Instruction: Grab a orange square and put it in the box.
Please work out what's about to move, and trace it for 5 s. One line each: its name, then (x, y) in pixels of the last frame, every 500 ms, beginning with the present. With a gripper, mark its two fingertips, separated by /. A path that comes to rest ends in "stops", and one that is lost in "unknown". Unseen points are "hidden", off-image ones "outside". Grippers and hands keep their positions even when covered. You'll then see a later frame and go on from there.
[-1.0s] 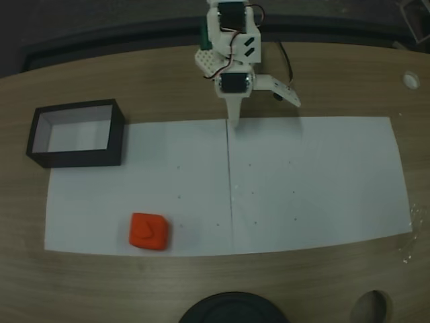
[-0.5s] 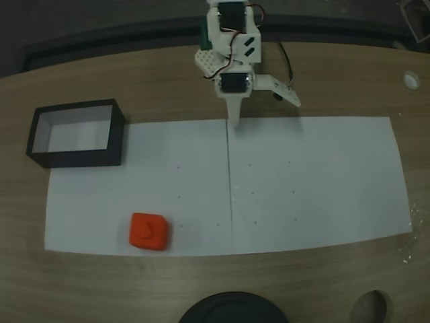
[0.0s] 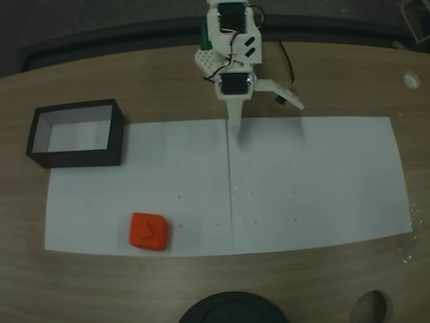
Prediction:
orange cube: (148, 231) (148, 231) (148, 231) (148, 231) (148, 231) (148, 231) (148, 231) (148, 227) (51, 174) (30, 113) (54, 118)
gripper: (236, 144)/(236, 143) (229, 142)/(230, 142) (198, 80)/(212, 109) (185, 158)/(203, 131) (163, 204)/(181, 160) (163, 234)/(179, 190) (153, 245)/(169, 204) (146, 247)/(152, 230) (37, 193)/(52, 182) (3, 105)/(15, 101) (40, 128)/(54, 120)

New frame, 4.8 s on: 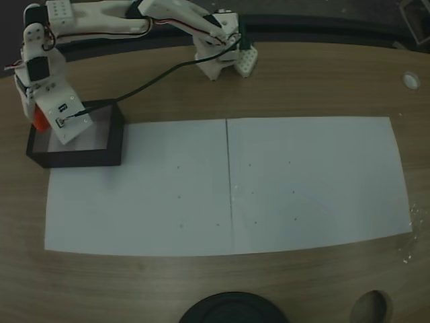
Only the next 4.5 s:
orange cube: (49, 114) (60, 124) (72, 134) (75, 136) stops
gripper: (24, 119)/(38, 112) (49, 133)/(62, 124) (48, 131)/(79, 113) (24, 138)/(26, 138) (225, 78)/(225, 78) (230, 3)/(230, 3) (230, 14)/(230, 14) (229, 30)/(229, 30) (228, 65)/(228, 65) (226, 146)/(226, 146)

